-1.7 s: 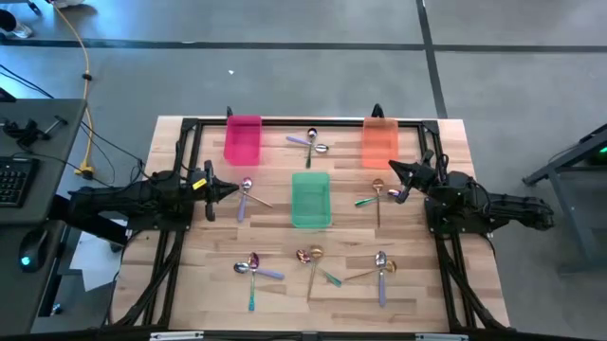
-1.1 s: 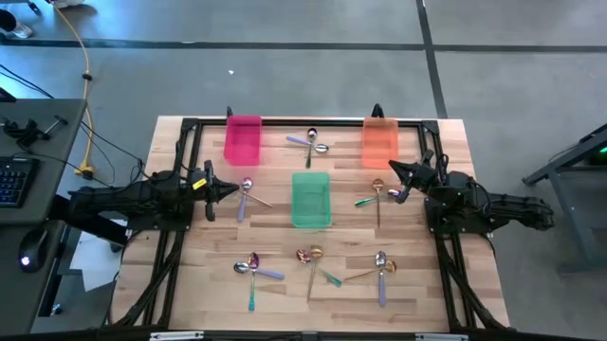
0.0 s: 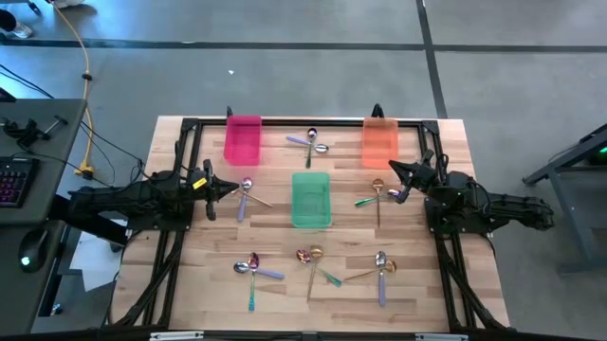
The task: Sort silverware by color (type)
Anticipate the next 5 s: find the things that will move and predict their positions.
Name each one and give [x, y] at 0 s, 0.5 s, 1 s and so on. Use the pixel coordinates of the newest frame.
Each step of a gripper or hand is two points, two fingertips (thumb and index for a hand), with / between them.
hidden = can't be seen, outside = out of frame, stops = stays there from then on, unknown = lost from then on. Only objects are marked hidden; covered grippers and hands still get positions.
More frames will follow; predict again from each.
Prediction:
robot's right gripper: [389, 162]/[389, 162] [392, 160]/[392, 160] [372, 179]/[372, 179] [351, 181]/[353, 175] [335, 147]/[340, 142] [332, 145]/[337, 143] [328, 146]/[333, 145] [323, 145]/[328, 140] [325, 147]/[329, 142] [327, 151]/[331, 146] [329, 148]/[329, 147]

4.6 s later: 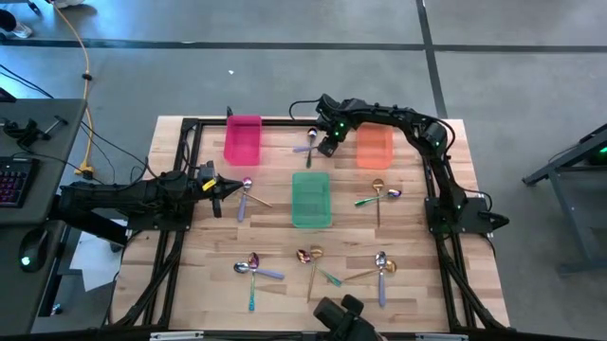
silver spoon with lavender handle: [313, 148] [312, 146] [317, 156] [322, 158] [327, 159] [327, 160] [326, 161] [326, 159] [327, 152] [333, 153] [339, 164]
hand on the right: outside outside outside outside [369, 337]/[366, 325] [355, 336]/[354, 325] [358, 338]/[357, 328] [362, 339]/[360, 333] outside outside outside
robot's right gripper: [328, 150]/[330, 147] [330, 147]/[330, 147] [339, 151]/[339, 151] [345, 137]/[345, 137] [333, 148]/[333, 143] [329, 158]/[327, 150] [330, 160]/[329, 156] [330, 159]/[330, 159] [328, 153]/[328, 153] [354, 132]/[354, 132] [345, 137]/[346, 136]

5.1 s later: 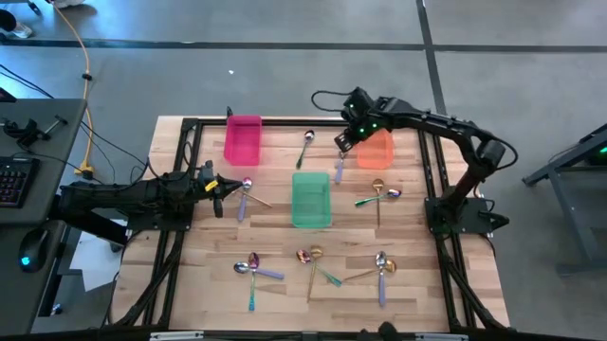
robot's right gripper: [345, 143]/[347, 141] [333, 152]/[341, 150] [334, 160]/[342, 160] [338, 159]/[345, 159] [339, 163]/[344, 163] [340, 166]/[341, 166] [341, 164]/[341, 164] [341, 160]/[341, 160] [344, 161]/[351, 160] [351, 159]/[358, 158] [344, 155]/[351, 153]

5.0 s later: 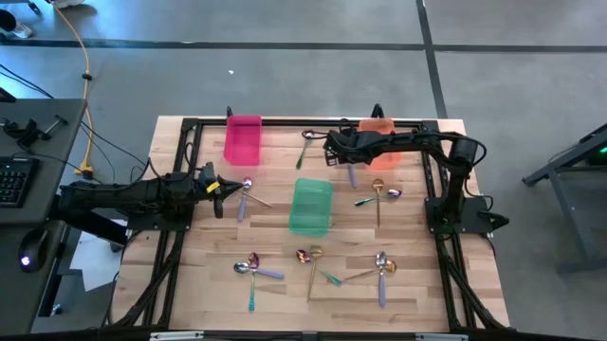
silver spoon with lavender handle: [350, 170] [350, 170] [350, 170] [349, 169] [345, 167] [338, 165] [356, 152] [373, 147] stops
robot's right gripper: [344, 155]/[351, 153] [341, 154]/[347, 152] [344, 159]/[350, 157] [343, 160]/[349, 158] [335, 161]/[336, 161] [332, 158]/[332, 158] [349, 143]/[349, 143] [370, 135]/[370, 135] [368, 139]/[368, 139] [397, 139]/[397, 139] [396, 161]/[396, 161]

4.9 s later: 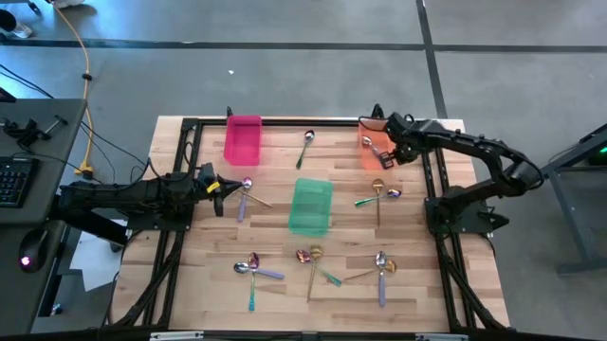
thin gold spoon: [250, 197] [250, 197] [250, 197] [250, 197] [250, 197] [250, 197] [250, 197] [250, 196] [248, 180] [246, 160] [244, 151]
robot's left gripper: [242, 185]/[242, 185] [242, 185]/[242, 185] [245, 182]/[245, 182] [250, 180]/[250, 180] [255, 188]/[256, 189] [257, 191]/[258, 196] [255, 195]/[256, 202] [253, 194]/[253, 199] [253, 194]/[253, 195] [261, 164]/[261, 164] [247, 135]/[247, 135]
robot's right gripper: [399, 160]/[399, 160] [398, 145]/[398, 145] [389, 136]/[389, 136] [378, 116]/[378, 116] [353, 123]/[353, 123] [345, 129]/[345, 129] stops

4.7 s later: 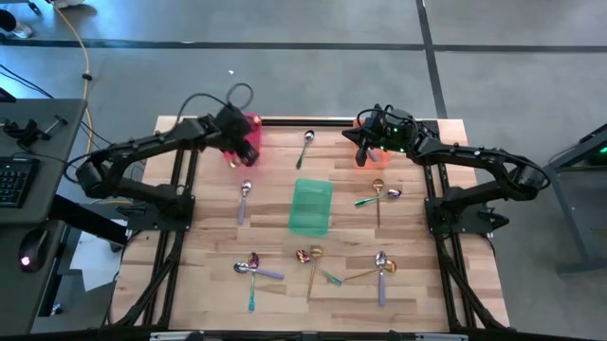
robot's left gripper: [250, 147]/[251, 147] [245, 138]/[245, 138] [245, 137]/[247, 139] [261, 132]/[261, 132] [278, 156]/[278, 156] [280, 183]/[280, 183] [268, 213]/[268, 213] [255, 241]/[255, 248] [272, 240]/[273, 248] [287, 253]/[291, 259] [292, 246]/[299, 252]
robot's right gripper: [342, 133]/[342, 133] [342, 133]/[342, 133] [343, 134]/[343, 134] [338, 142]/[338, 142] [336, 154]/[336, 154] [345, 146]/[345, 146] [347, 139]/[347, 139] [348, 138]/[348, 138] [343, 146]/[343, 146] [340, 155]/[340, 155] [340, 155]/[340, 155]

